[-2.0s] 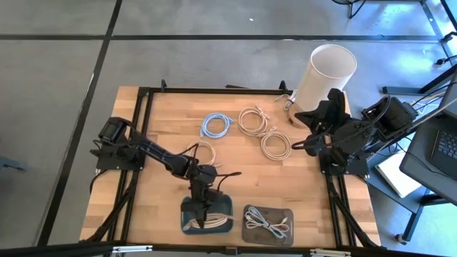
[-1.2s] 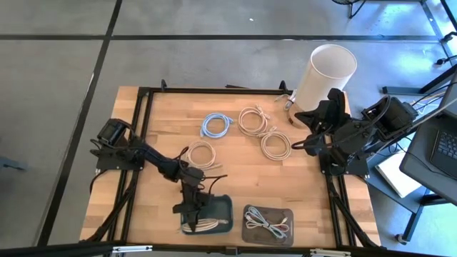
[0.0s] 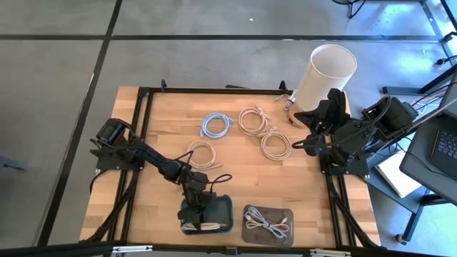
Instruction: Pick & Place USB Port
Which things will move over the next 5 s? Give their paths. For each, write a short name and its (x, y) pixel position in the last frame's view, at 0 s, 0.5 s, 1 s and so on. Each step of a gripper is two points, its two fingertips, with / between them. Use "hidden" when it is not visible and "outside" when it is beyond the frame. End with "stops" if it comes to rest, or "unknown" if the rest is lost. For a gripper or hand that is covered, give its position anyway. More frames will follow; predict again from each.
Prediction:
beige coiled cable: (203, 226) (205, 220) (206, 215) stops
robot's left gripper: (203, 226)/(200, 229) (204, 224)/(200, 230) (203, 226)/(200, 231) (207, 223)/(204, 228) (206, 206)/(204, 214) (215, 149)/(213, 162) (191, 125)/(195, 135) (194, 152)/(195, 162) (198, 159)/(197, 168) (199, 163)/(197, 172) (201, 163)/(200, 166)
robot's right gripper: (295, 115)/(295, 114) (295, 115)/(295, 115) (294, 117)/(295, 116) (294, 118)/(294, 117) (294, 118)/(294, 117) (294, 119)/(294, 119) (294, 120)/(294, 120) (293, 122)/(294, 121) (292, 124)/(293, 123) (300, 128)/(301, 122) (305, 129)/(306, 126)

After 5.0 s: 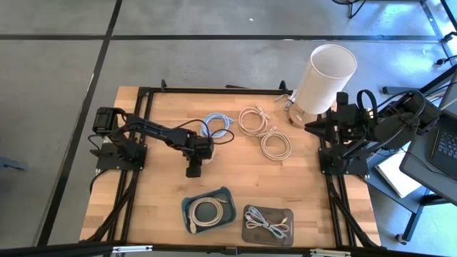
beige coiled cable: (206, 213) (206, 213) (206, 213) (206, 213) (204, 212) (199, 208) (196, 207) (198, 210) stops
beige coiled cable: (201, 152) (209, 143) (214, 141) (209, 175) (214, 204) (208, 205) (205, 206) (208, 208) (211, 210) stops
teal plastic container: (208, 210) (208, 210) (208, 210) (208, 210) (207, 209) (201, 206) (199, 205) (201, 207) stops
robot's left gripper: (201, 163)/(200, 166) (210, 162)/(210, 163) (216, 153)/(215, 154) (206, 188)/(205, 190) (208, 219)/(207, 220) (204, 218)/(204, 219) (199, 218)/(198, 220) (201, 217)/(200, 224) (209, 210)/(206, 217) (202, 203)/(200, 212) (215, 181)/(213, 190)

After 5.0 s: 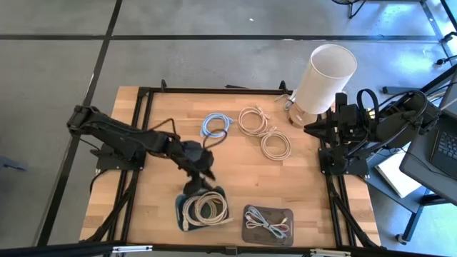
beige coiled cable: (199, 211) (199, 211) (199, 211) (199, 211) (199, 211) (199, 211) (199, 211) (199, 211) (199, 211) (198, 206) (198, 201)
beige coiled cable: (212, 208) (212, 208) (212, 208) (212, 208) (212, 208) (212, 208) (212, 208) (212, 208) (212, 208) (210, 203) (209, 197)
blue coiled cable: (216, 125) (216, 125) (216, 125) (215, 125) (215, 125) (215, 128) (208, 160) (203, 196) (201, 203) (198, 199) (198, 197)
teal plastic container: (201, 208) (201, 208) (201, 208) (201, 208) (201, 208) (201, 208) (201, 208) (201, 208) (201, 208) (201, 203) (200, 198)
robot's left gripper: (215, 181)/(213, 190) (212, 141)/(213, 150) (214, 135)/(215, 142) (212, 130)/(213, 137) (214, 136)/(214, 140) (215, 138)/(215, 139) (200, 173)/(199, 174) (195, 212)/(194, 214) (193, 216)/(193, 217) (193, 210)/(193, 211) (194, 208)/(193, 211)

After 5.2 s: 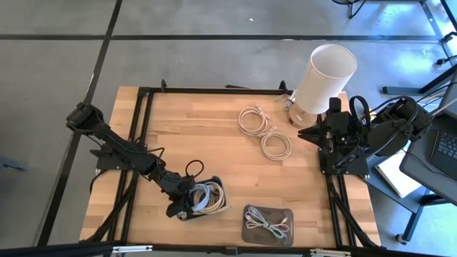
beige coiled cable: (198, 201) (198, 201) (198, 201) (198, 201) (198, 201) (198, 201) (199, 197) (202, 187) (206, 177) (208, 172) (209, 168)
beige coiled cable: (210, 198) (210, 197) (210, 197) (210, 197) (210, 197) (210, 197) (211, 194) (214, 186) (217, 177) (219, 172) (221, 168)
blue coiled cable: (199, 197) (204, 211) (205, 220) (206, 229) stops
teal plastic container: (200, 198) (200, 198) (200, 198) (200, 198) (200, 198) (200, 198) (201, 194) (204, 185) (208, 176) (210, 170) (211, 166)
robot's left gripper: (194, 207)/(193, 212) (201, 208)/(198, 215) (195, 194)/(195, 200) (196, 198)/(195, 203) (196, 220)/(195, 224) (195, 253)/(194, 255) (191, 252)/(190, 256) (199, 233)/(194, 243) (204, 219)/(200, 229) (204, 218)/(201, 226) (208, 211)/(206, 219)

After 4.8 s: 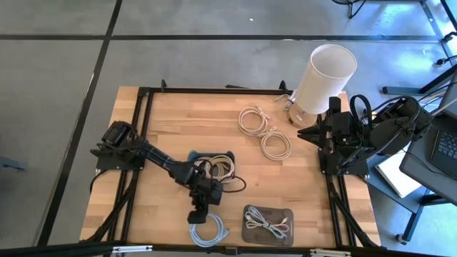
blue coiled cable: (207, 230) (207, 230) (207, 231) (202, 227) (197, 222) (207, 173) (213, 165) (210, 167) (211, 166) stops
robot's left gripper: (207, 214)/(205, 221) (210, 210)/(207, 218) (206, 213)/(204, 222) (205, 219)/(205, 220) (199, 217)/(199, 217) (207, 154)/(207, 155) (216, 151)/(216, 151) (216, 157)/(216, 158) (215, 154)/(215, 154) (216, 150)/(215, 156) (219, 133)/(218, 140)

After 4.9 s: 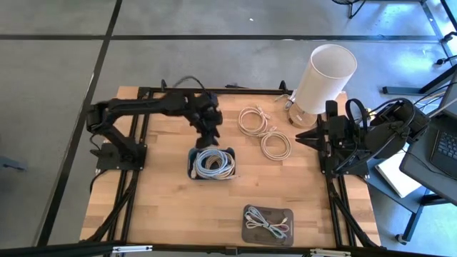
robot's left gripper: (219, 139)/(218, 146) (197, 100)/(197, 113) (196, 115)/(198, 127) (167, 98)/(170, 110) (159, 98)/(160, 110) (168, 98)/(170, 109) (173, 95)/(176, 105) (173, 87)/(177, 96) stops
robot's right gripper: (296, 140)/(296, 137) (309, 143)/(309, 140) (322, 148)/(322, 146) (312, 125)/(313, 122) (266, 138)/(267, 137) (265, 111)/(266, 108) (292, 132)/(293, 129) (286, 152)/(287, 150) (276, 156)/(278, 152) (273, 158)/(276, 152) (271, 160)/(273, 155)

